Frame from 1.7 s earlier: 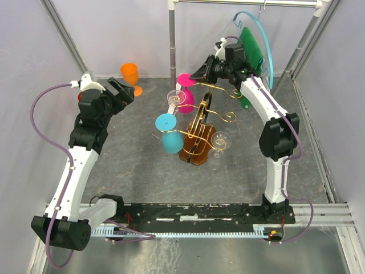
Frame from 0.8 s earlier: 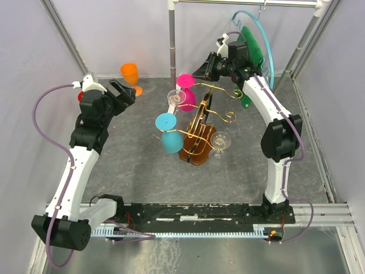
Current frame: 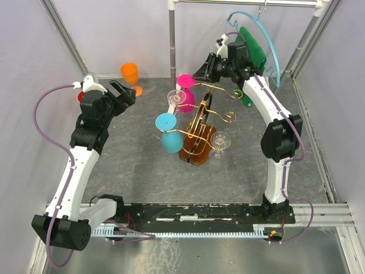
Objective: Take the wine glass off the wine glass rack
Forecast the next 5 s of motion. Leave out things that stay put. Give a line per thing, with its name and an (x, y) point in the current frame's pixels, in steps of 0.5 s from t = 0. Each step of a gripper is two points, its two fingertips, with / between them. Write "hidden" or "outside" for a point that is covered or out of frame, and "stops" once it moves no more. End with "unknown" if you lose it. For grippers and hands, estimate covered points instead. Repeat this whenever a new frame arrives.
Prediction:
pink wine glass: (186, 95) (190, 92) (189, 92) (185, 93) (182, 94) (180, 94) (180, 94) (181, 93) (183, 87) (182, 88) (188, 85)
robot's right gripper: (194, 77)/(196, 78) (192, 74)/(193, 75) (191, 75)/(192, 76) (187, 78)/(188, 79) (186, 78)/(188, 79) (189, 79)/(191, 80) (185, 79)/(188, 80) (183, 78)/(185, 79) (179, 80)/(179, 80) (177, 79)/(177, 79) (185, 76)/(185, 76)

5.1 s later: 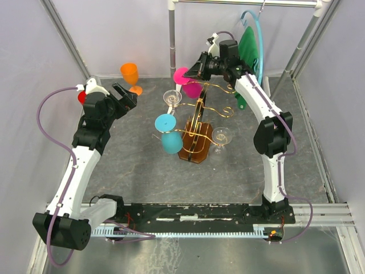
pink wine glass: (189, 84) (182, 82) (181, 89) (190, 76) (188, 77) (173, 95) (159, 99) (151, 100) (153, 110) (124, 121) (118, 136)
robot's left gripper: (120, 105)/(136, 95) (120, 105)/(136, 95) (120, 105)/(136, 95) (120, 106)/(136, 95) (119, 107)/(135, 96) (127, 93)/(142, 85) (144, 95)/(155, 88) (150, 98)/(159, 91) (124, 88)/(141, 82) (112, 91)/(132, 85) (111, 114)/(128, 102)
robot's right gripper: (185, 76)/(185, 76) (179, 73)/(179, 73) (178, 80)/(178, 80) (187, 71)/(187, 71) (185, 72)/(185, 72) (181, 117)/(181, 117) (166, 125)/(166, 125) (156, 127)/(156, 127) (168, 138)/(167, 112) (168, 128)/(171, 101) (169, 126)/(175, 100)

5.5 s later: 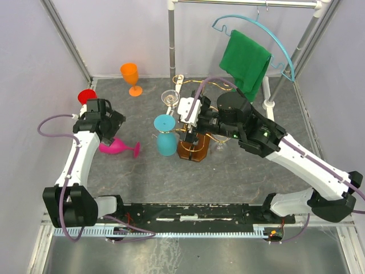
pink wine glass: (117, 147) (114, 154) (112, 159) (103, 139) (119, 120) (130, 107) (133, 102) (133, 102) (134, 105) (133, 107) (131, 109)
robot's left gripper: (113, 139)/(123, 121) (108, 162)/(115, 145) (107, 174)/(113, 159) (96, 144)/(103, 130) (114, 114)/(127, 106) (120, 105)/(134, 100) (126, 101)/(140, 98) (126, 100)/(140, 98) (126, 101)/(140, 99) (125, 104)/(142, 102) (114, 109)/(132, 106)
robot's right gripper: (176, 130)/(183, 104) (182, 131)/(190, 105) (185, 131)/(194, 105) (184, 128)/(194, 104) (187, 126)/(198, 103) (192, 126)/(203, 104) (195, 123)/(207, 102) (196, 122)/(209, 100) (196, 122)/(209, 101) (197, 122)/(210, 100) (195, 122)/(207, 103)

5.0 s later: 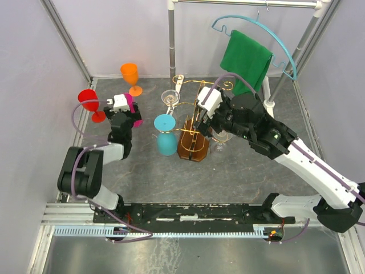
blue wine glass: (166, 136) (166, 136) (166, 136) (166, 136) (166, 136) (166, 136) (166, 136) (166, 136) (168, 139) (171, 142) (172, 143)
robot's left gripper: (115, 109)/(134, 106) (102, 114)/(121, 106) (100, 120)/(117, 109) (105, 116)/(122, 106) stops
robot's right gripper: (195, 124)/(208, 103) (203, 100)/(213, 95) (176, 100)/(183, 98) (174, 98)/(181, 98) (172, 99)/(182, 99) (171, 98)/(177, 98) (175, 95)/(175, 95) (175, 92)/(175, 92) (175, 94)/(175, 94) (179, 97)/(179, 97) (172, 96)/(172, 96)

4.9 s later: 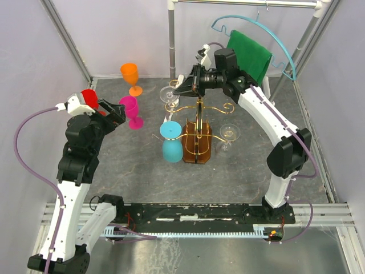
clear wine glass: (172, 100) (171, 106) (175, 99) (177, 93) (181, 85) (176, 106) (169, 110) (156, 114) (152, 117) stops
robot's left gripper: (105, 116)/(122, 105) (105, 116)/(122, 105) (105, 116)/(122, 105) (106, 115)/(123, 104) (112, 106)/(129, 96) (123, 96)/(139, 88) (147, 108)/(155, 97) (154, 110)/(159, 97) (154, 108)/(158, 97) (151, 109)/(157, 97) (150, 108)/(154, 97)
robot's right gripper: (175, 93)/(175, 93) (171, 102)/(171, 102) (182, 99)/(182, 99) (183, 87)/(183, 87) (187, 79)/(187, 79) (182, 121)/(182, 121) (180, 135)/(180, 135) (167, 144)/(167, 144) stops

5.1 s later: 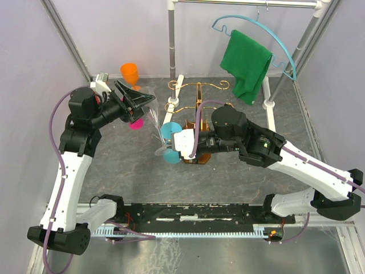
clear wine glass: (153, 117) (151, 119) (148, 120) (134, 128) (119, 136) (105, 141) (103, 132) (103, 127) (104, 126) (106, 128) (108, 129)
robot's left gripper: (150, 108)/(154, 97) (150, 108)/(154, 98) (146, 108)/(151, 100) (133, 115)/(143, 114) (110, 132)/(123, 129) (89, 129)/(102, 123) (86, 128)/(97, 120) (87, 119)/(98, 111) (90, 119)/(100, 111) (93, 120)/(103, 112) (95, 124)/(108, 113)
robot's right gripper: (167, 145)/(167, 145) (166, 147)/(166, 147) (169, 156)/(167, 133) (188, 146)/(193, 118) (182, 147)/(186, 120) (182, 146)/(186, 119) (185, 147)/(189, 121) (192, 151)/(197, 125) (193, 150)/(199, 125) stops

